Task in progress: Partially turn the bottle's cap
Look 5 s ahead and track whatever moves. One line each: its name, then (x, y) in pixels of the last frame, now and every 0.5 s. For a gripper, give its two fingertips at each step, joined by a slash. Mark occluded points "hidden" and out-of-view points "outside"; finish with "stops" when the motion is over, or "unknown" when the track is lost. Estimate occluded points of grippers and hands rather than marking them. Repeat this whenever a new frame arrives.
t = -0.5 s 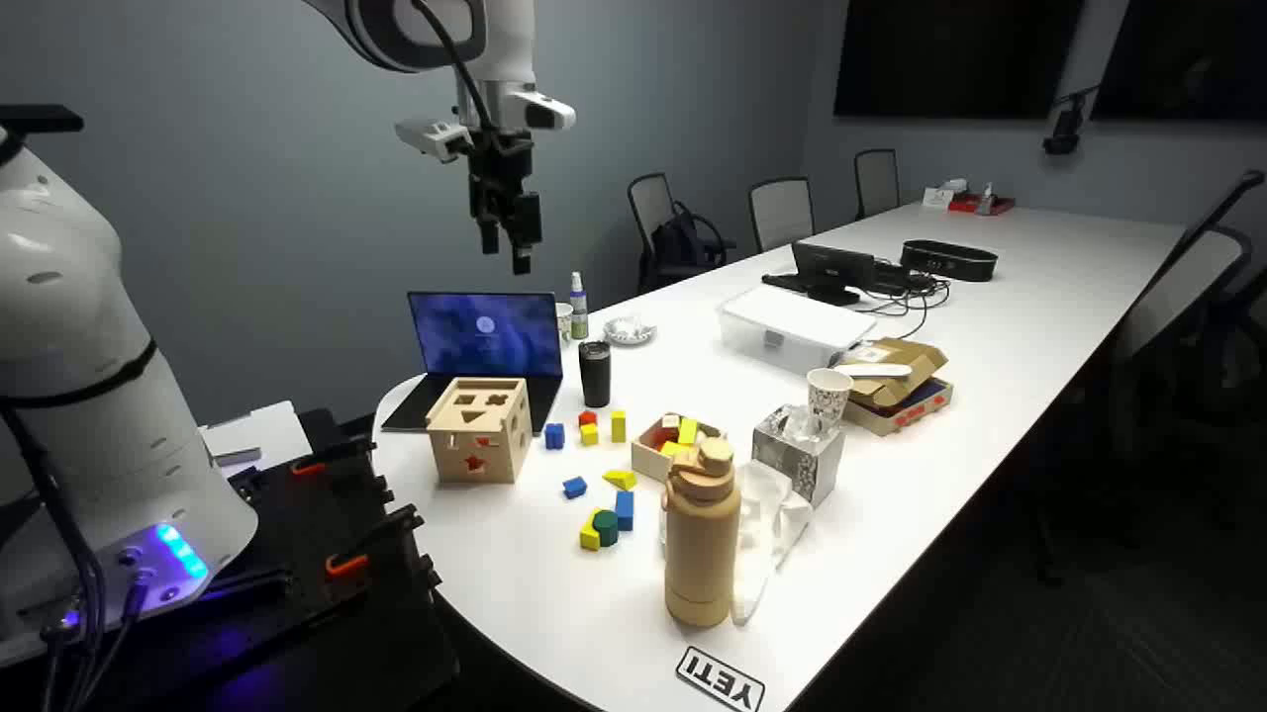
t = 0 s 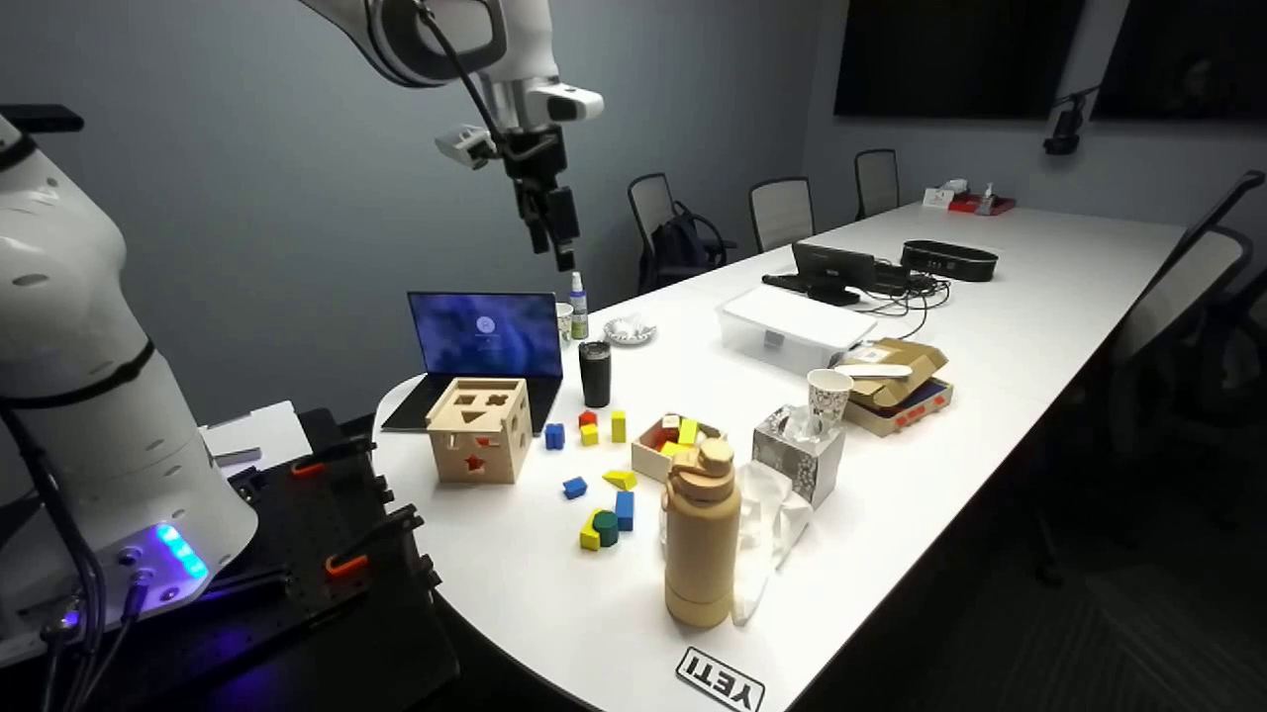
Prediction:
gripper: (568, 268)/(544, 252) (678, 296)/(664, 277) (716, 354)/(723, 327) (696, 426)/(714, 393) (704, 448)/(724, 411) (706, 457)/(727, 418) (710, 465)/(731, 426) (723, 474)/(734, 452) (725, 465)/(733, 446) (728, 469)/(734, 450) (739, 462)/(739, 443)

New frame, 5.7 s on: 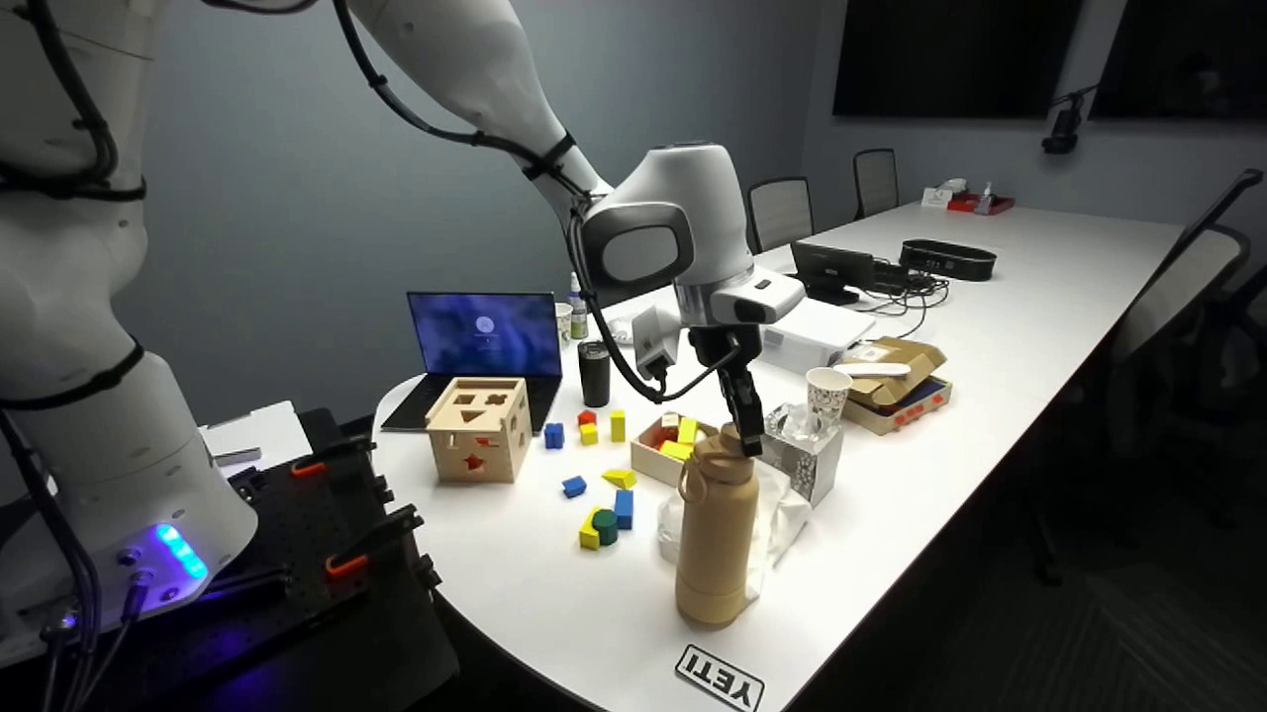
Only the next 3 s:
gripper: (754, 453)/(746, 435) (760, 458)/(747, 440) (758, 452)/(743, 435) (763, 452)/(747, 435) (765, 472)/(737, 436) (779, 447)/(751, 410) (779, 406)/(771, 374)

